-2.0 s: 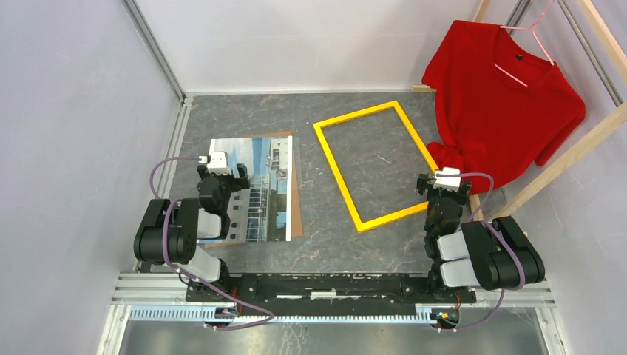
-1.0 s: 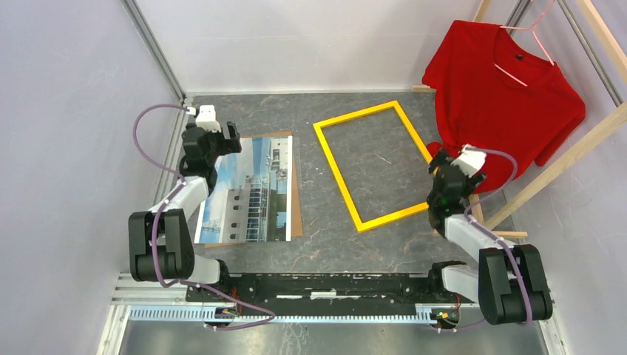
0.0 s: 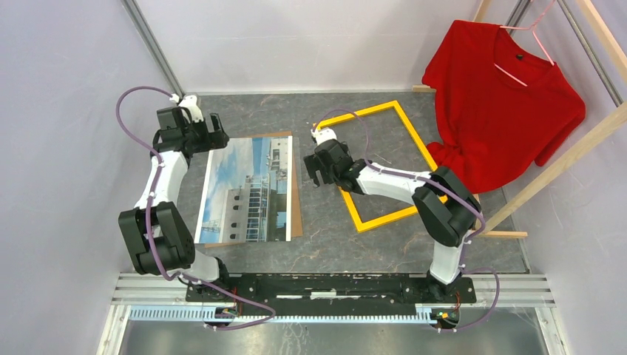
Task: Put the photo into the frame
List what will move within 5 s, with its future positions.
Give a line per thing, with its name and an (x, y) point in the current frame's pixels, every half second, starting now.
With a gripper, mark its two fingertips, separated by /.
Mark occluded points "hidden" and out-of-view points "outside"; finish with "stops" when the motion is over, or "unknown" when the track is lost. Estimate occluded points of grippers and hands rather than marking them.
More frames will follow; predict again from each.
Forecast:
yellow picture frame: (379, 164) (376, 165) (372, 167) (355, 160) (331, 155) (323, 154) (344, 160) (360, 164) (360, 164) (361, 165) (373, 164)
robot's left gripper: (203, 141)/(227, 138) (215, 151)/(238, 149) (238, 165)/(260, 167) (252, 163)/(273, 168) (258, 145)/(279, 149) (265, 127)/(287, 131) (282, 116)/(304, 120) (281, 124)/(302, 125) (257, 146)/(279, 145) (253, 155)/(276, 156) (274, 156)/(296, 161)
robot's right gripper: (317, 175)/(340, 166) (326, 184)/(347, 175) (331, 184)/(335, 183) (308, 160)/(313, 160) (290, 142)/(294, 144) (295, 130)/(300, 135) (301, 121)/(318, 128) (321, 155)/(343, 159) (306, 161)/(328, 162) (307, 163)/(323, 162) (329, 171)/(333, 171)

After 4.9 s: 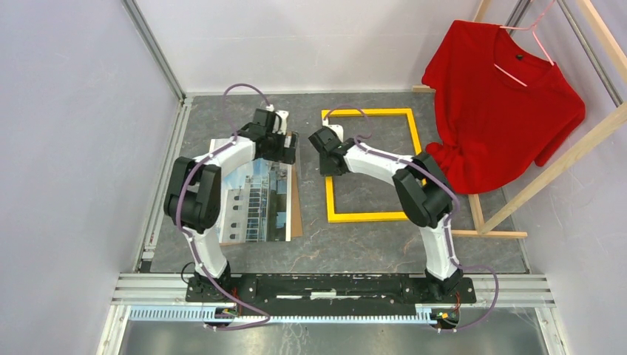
yellow picture frame: (372, 165) (377, 161) (357, 162) (304, 144) (287, 150) (287, 153) (291, 148) (302, 146) (319, 145) (337, 151) (342, 161)
photo of a building: (247, 190) (247, 190) (228, 193) (219, 195) stops
brown backing board: (252, 188) (252, 188) (234, 192) (225, 194) stops
clear glazing sheet: (247, 190) (247, 190) (228, 193) (219, 195) stops
robot's left gripper: (271, 156)/(294, 160) (280, 163)/(301, 173) (257, 160)/(278, 174) (244, 127)/(269, 136) (250, 141)/(275, 145) (248, 149)/(273, 152) (249, 137)/(273, 139) (273, 130)/(297, 135) (285, 127)/(309, 133) (266, 151)/(289, 160) (258, 158)/(280, 168)
robot's right gripper: (327, 172)/(332, 171) (330, 161)/(335, 162) (310, 160)/(314, 162) (272, 129)/(275, 131) (265, 135)/(267, 138) (267, 133)/(268, 136) (277, 126)/(278, 130) (289, 121)/(294, 129) (319, 113)/(328, 118) (356, 121)/(362, 122) (374, 142)/(380, 143)

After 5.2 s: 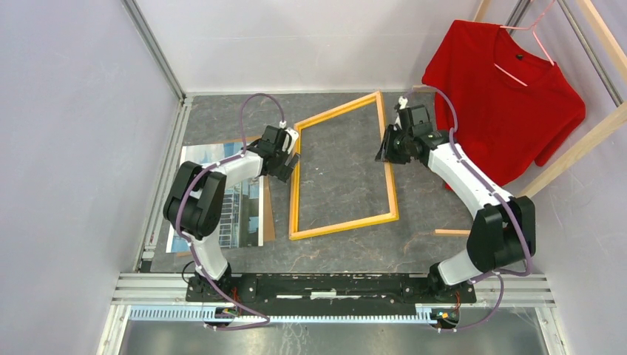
yellow picture frame: (341, 168) (341, 179) (341, 180) (344, 181) (350, 181) stops
robot's left gripper: (262, 162)/(283, 174) (263, 161)/(284, 173) (263, 161)/(285, 173) (267, 163)/(288, 175) (264, 144)/(286, 154) (161, 161)/(189, 160) (135, 193)/(164, 193) (146, 201)/(174, 201) (156, 191)/(183, 194) (159, 189)/(185, 193) (163, 187)/(188, 192)
robot's right gripper: (378, 158)/(384, 160) (384, 182)/(390, 183) (380, 178)/(394, 179) (382, 175)/(401, 175) (347, 163)/(368, 160) (255, 191)/(273, 183) (260, 197)/(277, 192) (260, 194)/(277, 190) stops

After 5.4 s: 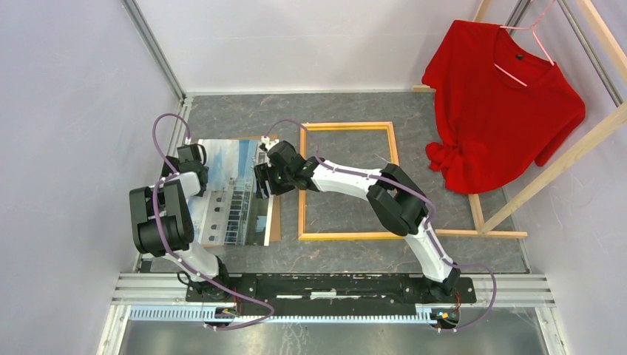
photo of a building: (230, 192) (232, 192) (232, 192) (234, 192) (234, 192) (234, 192) (235, 192) (235, 192) (238, 191) (243, 189) (248, 187)
clear glazing sheet: (230, 192) (232, 192) (232, 192) (234, 192) (234, 192) (234, 192) (235, 191) (236, 190) (246, 182) (264, 167) (281, 152)
robot's left gripper: (163, 186)/(189, 192) (163, 186)/(188, 192) (163, 186)/(189, 191) (165, 185)/(190, 191) (165, 185)/(190, 191) (165, 185)/(190, 191) (165, 185)/(190, 191) (166, 185)/(191, 191) (167, 185)/(191, 191) (167, 185)/(192, 191) (174, 173)/(199, 181)
robot's right gripper: (258, 195)/(274, 189) (277, 220)/(294, 216) (271, 250)/(288, 248) (267, 251)/(283, 252) (265, 247)/(279, 250) (255, 230)/(266, 233) (262, 231)/(273, 235) (266, 220)/(276, 224) (264, 202)/(272, 206) (270, 193)/(272, 194) (299, 166)/(299, 166)

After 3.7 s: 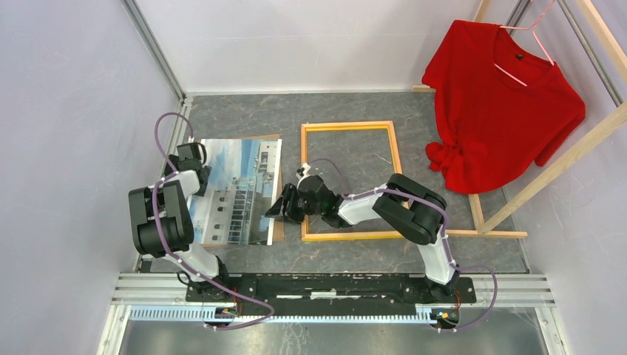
yellow picture frame: (353, 181) (353, 181) (353, 181) (353, 181) (353, 181) (353, 181) (353, 181) (352, 181) (351, 181) (346, 182) (340, 184)
photo of a building: (235, 192) (240, 190) (245, 188) (249, 186) (249, 186) (249, 186) (234, 184) (226, 183) stops
brown backing board: (238, 191) (240, 191) (242, 191) (244, 190) (244, 190) (244, 190) (229, 190) (224, 189) stops
clear glazing sheet: (236, 190) (253, 176) (271, 161) (298, 148) (352, 143) (364, 146) (364, 148) (365, 149) (366, 150) (365, 151) (360, 151)
robot's left gripper: (166, 185)/(191, 191) (167, 185)/(191, 191) (168, 184)/(193, 191) (196, 156)/(220, 167) (264, 156)/(284, 173) (276, 174)/(293, 191) (261, 168)/(278, 185) (272, 160)/(290, 177) (292, 177)/(308, 187) (288, 177)/(301, 186) (272, 175)/(292, 186)
robot's right gripper: (267, 213)/(275, 217) (259, 195)/(266, 198) (277, 188)/(277, 188) (324, 157)/(324, 157) (378, 146)/(378, 146) (389, 155)/(389, 155) (388, 156)/(388, 156) (387, 158)/(387, 158) (391, 160)/(391, 160) (389, 161)/(389, 161) (383, 162)/(383, 162)

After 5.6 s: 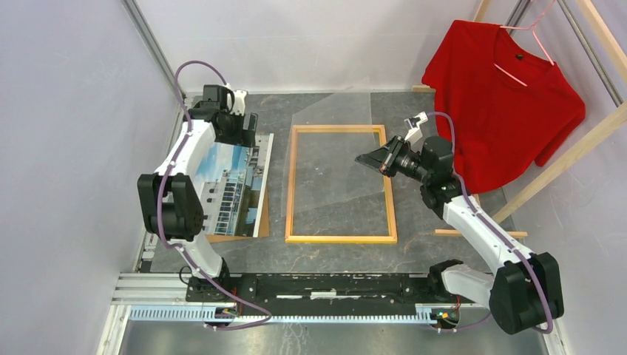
clear glazing sheet: (334, 152) (339, 176) (339, 180) stops
robot's left gripper: (231, 141)/(254, 145) (247, 168)/(269, 175) (254, 169)/(275, 180) (253, 171)/(273, 181) (252, 170)/(272, 180) (252, 169)/(272, 180) (252, 169)/(272, 180) (252, 169)/(272, 179) (253, 168)/(273, 179) (253, 168)/(274, 179) (253, 161)/(274, 173)
robot's right gripper: (357, 158)/(357, 158) (361, 192)/(361, 192) (358, 193)/(366, 198) (362, 195)/(383, 196) (354, 158)/(375, 158) (352, 157)/(373, 158) (347, 149)/(364, 151) (348, 145)/(359, 151) (351, 155)/(355, 161) (353, 161)/(354, 162) (366, 162)/(366, 162)

